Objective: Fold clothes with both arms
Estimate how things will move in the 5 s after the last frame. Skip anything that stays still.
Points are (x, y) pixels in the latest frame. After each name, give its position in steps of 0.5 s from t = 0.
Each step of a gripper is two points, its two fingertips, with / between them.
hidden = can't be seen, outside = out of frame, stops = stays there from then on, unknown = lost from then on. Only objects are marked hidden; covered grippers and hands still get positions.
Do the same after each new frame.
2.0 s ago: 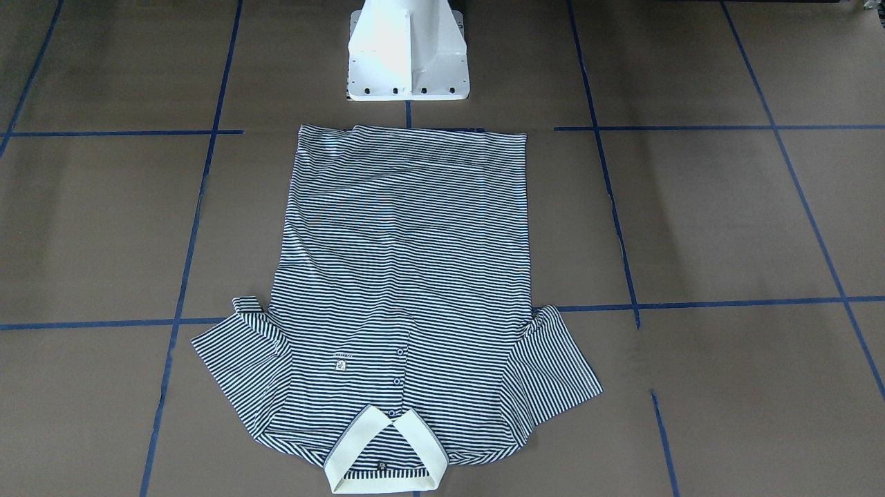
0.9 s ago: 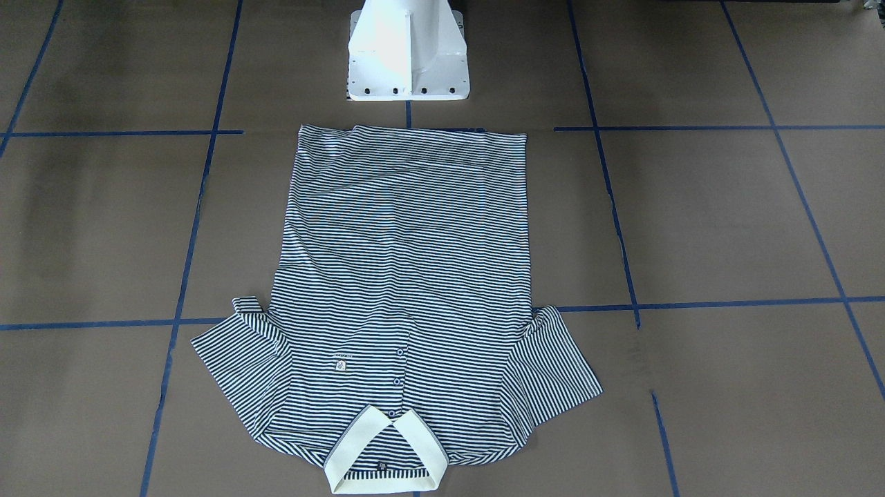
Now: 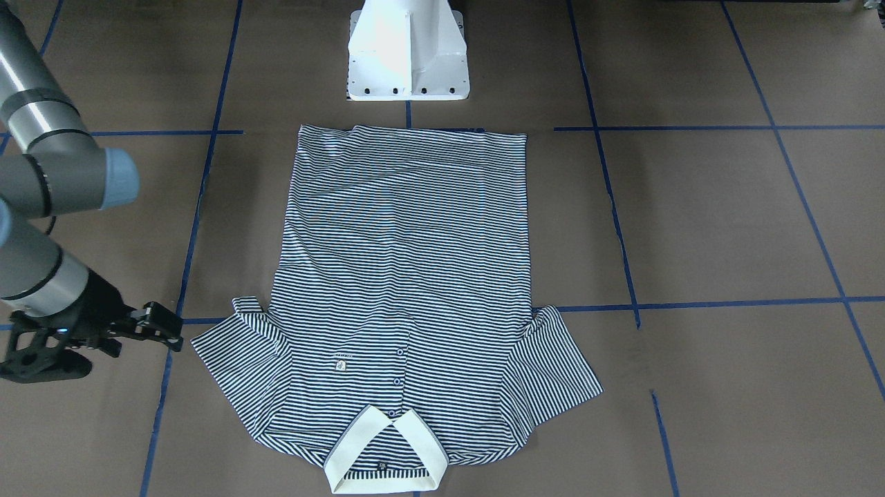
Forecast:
robot's left gripper: outside outside outside outside outside outside outside outside outside outside outside/(866, 238)
robot's right gripper: (175, 345)/(118, 351) (230, 332)/(178, 335) (226, 337)/(177, 339) (217, 342)/(183, 343) (209, 343)/(195, 344) (205, 343)/(205, 343) (232, 338)/(232, 338) (300, 331)/(299, 331) (343, 359)/(343, 359) (358, 365)/(334, 365) (368, 346)/(313, 348)

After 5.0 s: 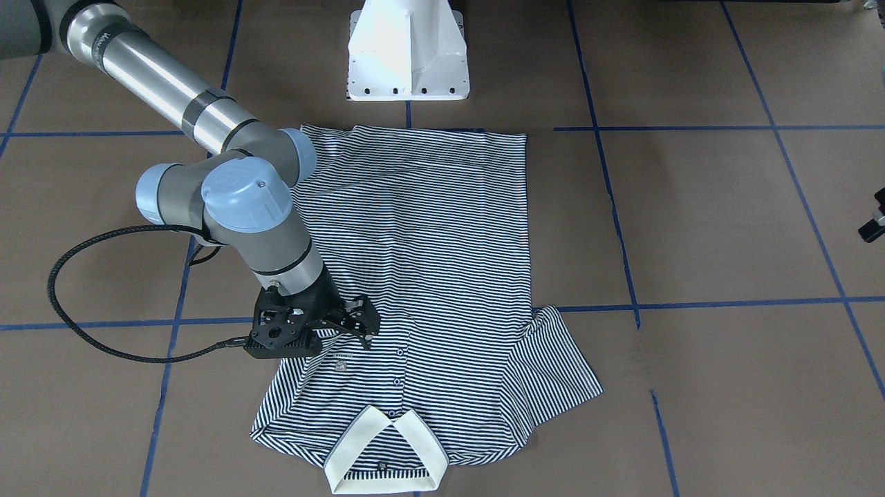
robot's left gripper: outside/(864, 239) (860, 277)/(803, 260) (851, 277)/(795, 260) (812, 281)/(756, 266) (742, 301)/(684, 291) (705, 355)/(647, 353) (685, 393)/(630, 393) (665, 415)/(609, 415) (616, 402)/(567, 405) (612, 395)/(567, 398) (612, 391)/(570, 395)
robot's right gripper: (367, 345)/(313, 348) (365, 327)/(309, 331) (379, 326)/(321, 327) (355, 338)/(296, 336) (306, 345)/(252, 336) (271, 329)/(225, 321) (280, 311)/(233, 306) (288, 306)/(240, 304) (276, 312)/(226, 311) stops

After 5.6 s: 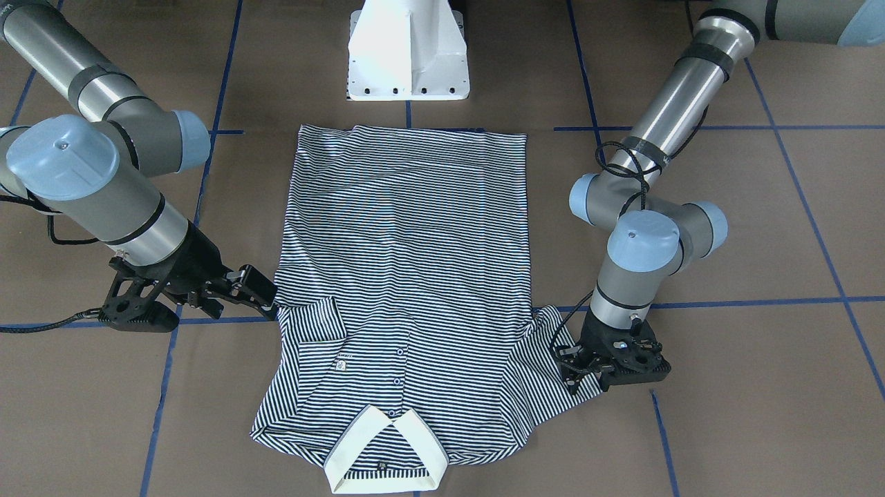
robot's left gripper: (601, 389)/(570, 391) (589, 390)/(578, 391) (555, 381)/(554, 381) (473, 375)/(472, 376) (459, 388)/(435, 395) (474, 348)/(421, 356) (553, 269)/(500, 264) (568, 252)/(516, 244) stops
robot's right gripper: (274, 315)/(223, 314) (274, 315)/(224, 314) (275, 315)/(225, 314) (277, 312)/(227, 312) (276, 313)/(226, 313) (284, 298)/(234, 298) (294, 202)/(250, 200) (324, 138)/(286, 131) (324, 139)/(288, 130) (319, 140)/(285, 130) (324, 130)/(290, 121)

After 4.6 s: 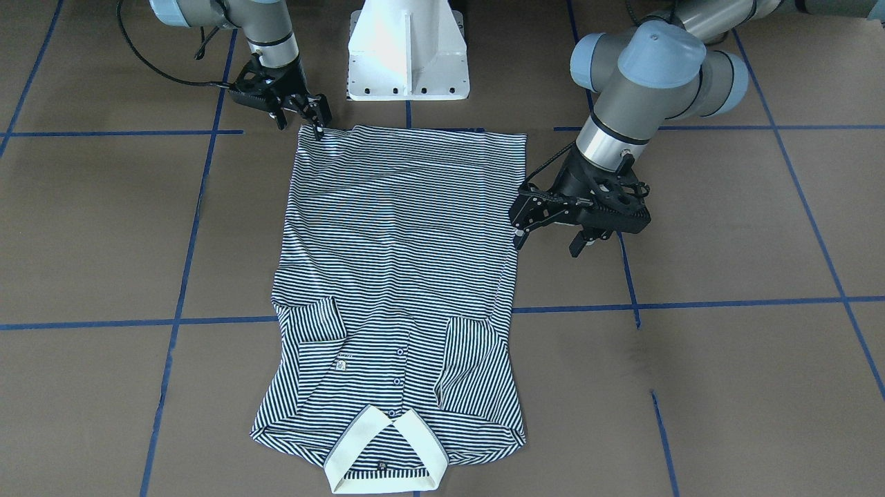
robot's left gripper: (569, 255)/(517, 247) (569, 256)/(518, 248) (570, 256)/(518, 249) (570, 257)/(519, 250) (572, 251)/(522, 247) (576, 179)/(536, 185) (540, 154)/(506, 165) (534, 146)/(503, 157) (534, 142)/(504, 153) (530, 139)/(503, 149) (521, 140)/(507, 145)
robot's right gripper: (320, 139)/(286, 129) (324, 130)/(291, 121) (319, 130)/(295, 123) (309, 126)/(309, 126) stops

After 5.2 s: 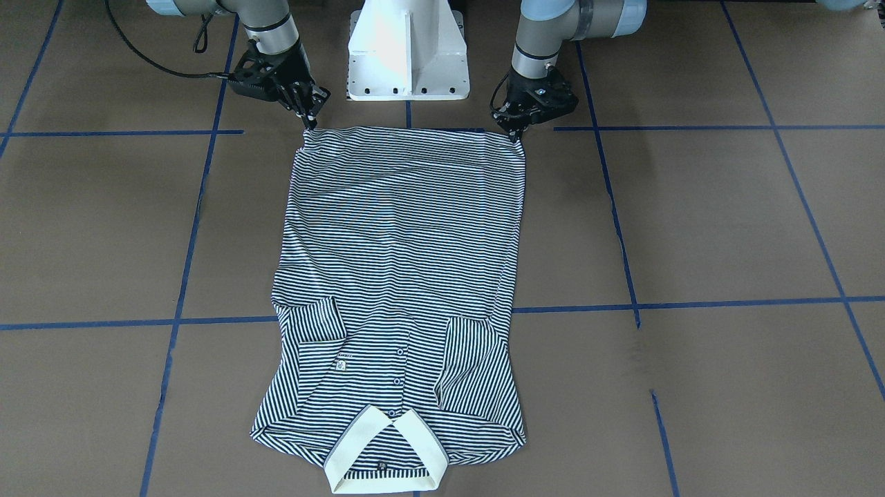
striped polo shirt: (398, 305) (398, 295) (400, 285) (405, 277) (410, 268) (415, 269) (418, 283) (422, 290) stops
robot's left gripper: (516, 142)/(512, 143) (509, 127)/(508, 127) (495, 68)/(495, 68) (499, 23)/(498, 23) (523, 77)/(522, 77) (540, 147)/(540, 147) (555, 202)/(554, 202) (579, 278)/(578, 278) (580, 309)/(579, 309) (571, 317)/(569, 317) (590, 310)/(549, 321)
robot's right gripper: (313, 128)/(313, 128) (313, 122)/(313, 122) (310, 84)/(310, 84) (294, 55)/(294, 55) (308, 92)/(308, 92) (300, 175)/(300, 175) (288, 262)/(288, 262) (285, 338)/(285, 338) (287, 359)/(287, 359) (297, 361)/(296, 361) (307, 363)/(278, 355)

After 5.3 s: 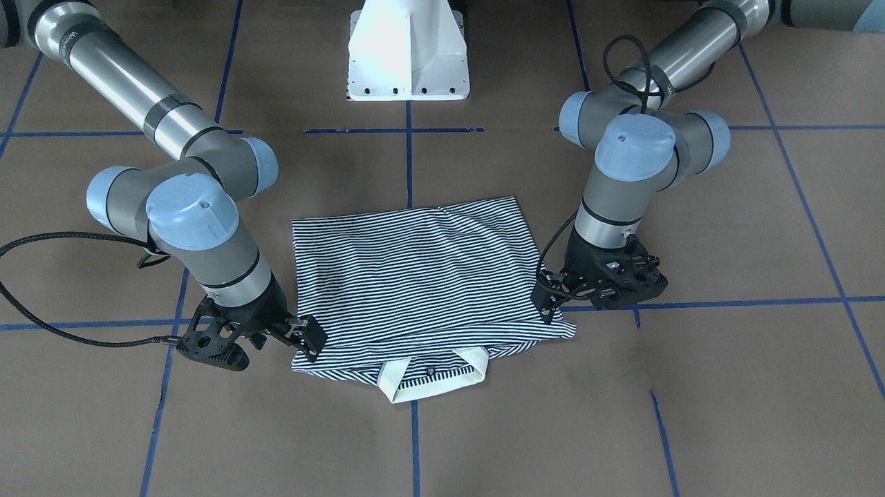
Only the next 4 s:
striped polo shirt: (423, 293) (423, 293) (423, 293) (423, 293) (420, 291) (404, 278) (355, 233) (326, 206) (326, 206)
robot's left gripper: (593, 308)/(546, 320) (583, 299)/(534, 309) (579, 292)/(529, 301) (579, 291)/(529, 299) (579, 291)/(529, 299) (578, 291)/(528, 299) (571, 286)/(521, 293) (534, 234)/(489, 242) (472, 157)/(441, 174)
robot's right gripper: (314, 355)/(267, 344) (324, 275)/(280, 267) (320, 231)/(279, 226) (315, 230)/(282, 226) (306, 229)/(299, 228) (277, 191)/(276, 190) (234, 116)/(233, 116) (250, 104)/(229, 104) (260, 134)/(217, 137)

